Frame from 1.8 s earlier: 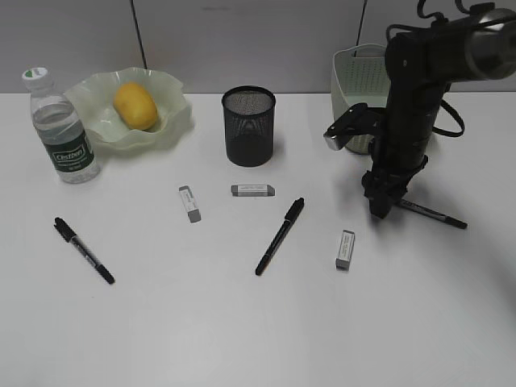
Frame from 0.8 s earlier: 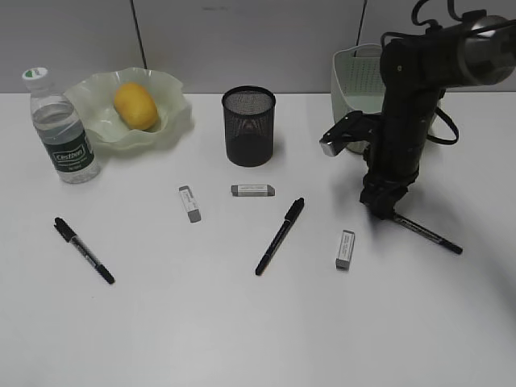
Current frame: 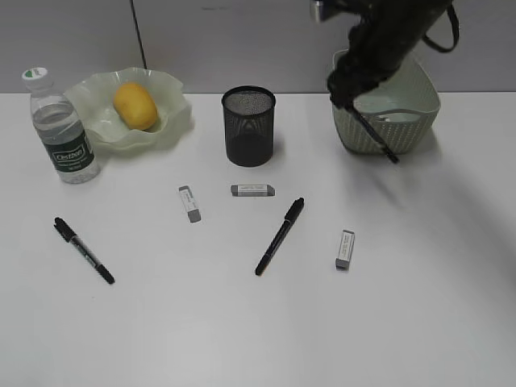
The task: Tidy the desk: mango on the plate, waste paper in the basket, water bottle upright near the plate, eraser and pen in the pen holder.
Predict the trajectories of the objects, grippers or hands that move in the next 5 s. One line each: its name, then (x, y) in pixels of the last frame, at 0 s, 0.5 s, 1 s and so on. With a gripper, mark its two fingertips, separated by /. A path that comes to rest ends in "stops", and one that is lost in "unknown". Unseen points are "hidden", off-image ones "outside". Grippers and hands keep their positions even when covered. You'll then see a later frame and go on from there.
black marker pen: (368, 129) (275, 36) (250, 54) (245, 87) (241, 110) stops
robot's right gripper: (340, 108)/(347, 103) outside (239, 15)/(248, 13) (237, 62)/(245, 60) (227, 87)/(248, 80) (276, 106)/(299, 96) (324, 93)/(355, 82) (439, 170)/(483, 153) outside outside outside

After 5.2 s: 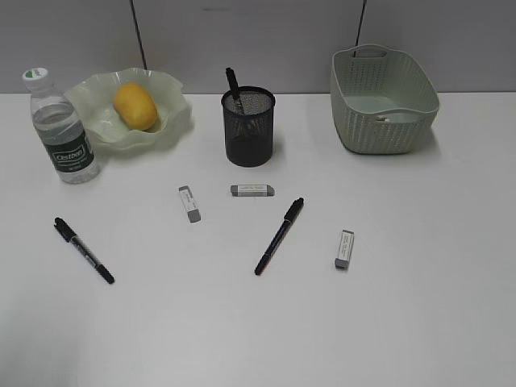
black marker pen: (84, 250) (84, 250) (84, 250) (84, 250) (81, 252) (63, 266) (76, 234) (113, 169) (173, 71) (220, 39) (249, 85)
robot's left gripper: outside outside/(26, 196) (28, 230)/(65, 215) (34, 235)/(69, 221) (41, 245)/(74, 231) (44, 245)/(55, 241) (40, 222)/(51, 217) (106, 116)/(116, 111) outside outside (235, 47)/(246, 46)

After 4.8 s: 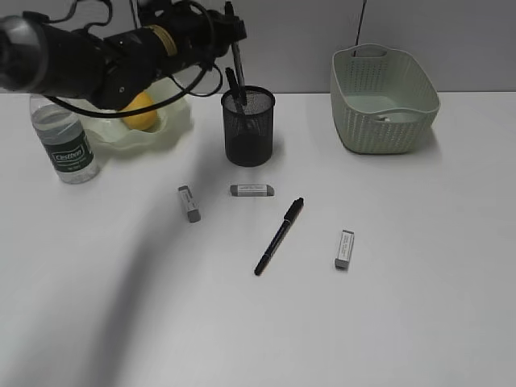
black marker pen: (237, 55) (260, 115) (248, 115) stops
robot's left gripper: (231, 29)/(239, 27) (233, 49)/(254, 49) (179, 20)/(206, 20) (99, 66)/(132, 73) outside outside outside stops
robot's right gripper: outside outside outside outside outside outside outside outside (497, 210)/outside (327, 148)/(368, 154) (277, 185)/(311, 194)

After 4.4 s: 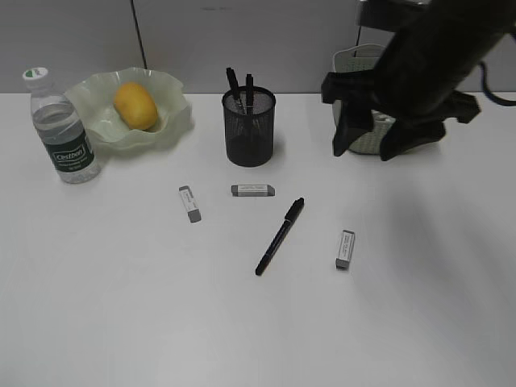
black marker pen: (280, 236) (280, 236) (279, 235) (277, 231) (283, 235) (291, 214) (284, 134) (266, 72) (246, 63) (243, 100) (243, 110)
robot's right gripper: (339, 145)/(381, 151) (278, 181)/(312, 189) (287, 208)/(319, 216) (291, 203)/(318, 211) (297, 206)/(311, 210) (296, 205)/(306, 207) (293, 126)/(303, 126) (260, 1)/(270, 2) (232, 7)/(241, 6) (231, 42)/(249, 39) (264, 42)/(296, 33)

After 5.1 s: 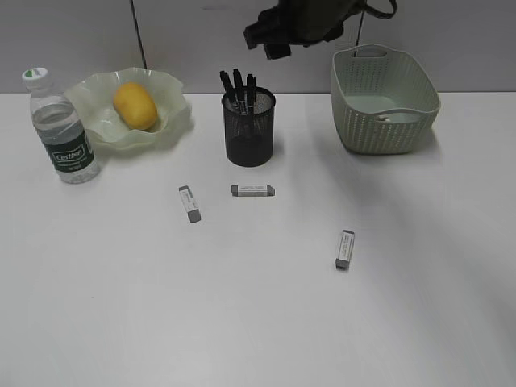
robot's left gripper: outside outside outside outside outside outside outside (6, 134)/(39, 125) (127, 152)/(158, 146) (163, 182)/(192, 180) (167, 197)/(199, 195)
robot's right gripper: (272, 52)/(304, 42) (328, 63)/(363, 46) (487, 157)/outside outside outside stops

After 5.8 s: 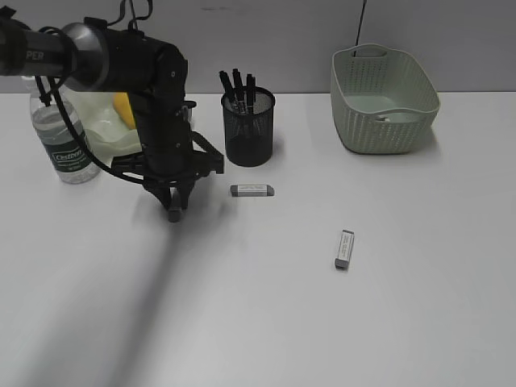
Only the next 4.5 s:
grey eraser with white sleeve: (175, 205) (196, 157) (218, 109) (239, 62) hidden hidden hidden hidden hidden hidden
robot's left gripper: (172, 204)/(187, 204) (168, 200)/(180, 200) (192, 94)/(203, 92) (237, 51)/(248, 49) (244, 74)/(258, 72) (235, 51)/(258, 47) (180, 86)/(209, 91) (119, 114)/(160, 123) (11, 145)/(53, 146) outside

